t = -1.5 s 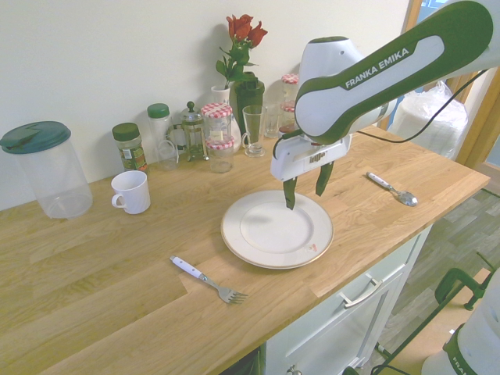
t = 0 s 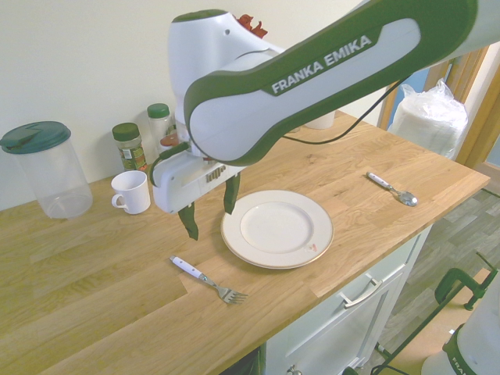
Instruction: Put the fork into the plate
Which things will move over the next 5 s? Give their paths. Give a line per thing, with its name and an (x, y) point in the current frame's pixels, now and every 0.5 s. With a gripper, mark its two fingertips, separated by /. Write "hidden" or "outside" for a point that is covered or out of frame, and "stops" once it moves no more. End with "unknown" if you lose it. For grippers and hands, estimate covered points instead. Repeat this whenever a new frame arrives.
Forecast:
fork with white handle: (209, 281) (209, 281) (209, 281) (209, 281) (209, 281) (208, 276) (206, 270) (207, 263) (230, 240) (252, 218) (269, 204)
robot gripper: (195, 240)/(229, 214) (180, 268)/(214, 241) (178, 283)/(212, 255) (182, 279)/(213, 255) (186, 279)/(206, 264) (188, 270)/(202, 260) (189, 261)/(199, 253) (192, 250)/(199, 245) (217, 227)/(224, 224) (243, 205)/(250, 202) (262, 192)/(269, 190)

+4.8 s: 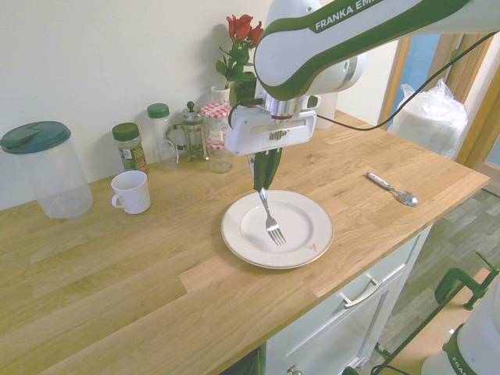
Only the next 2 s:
fork with white handle: (266, 204) (276, 205) (276, 215) (274, 220) (273, 225)
robot gripper: (259, 191)/(266, 189) (269, 194)/(276, 191) (266, 205)/(273, 203) (264, 212)/(271, 209) (261, 219)/(268, 216)

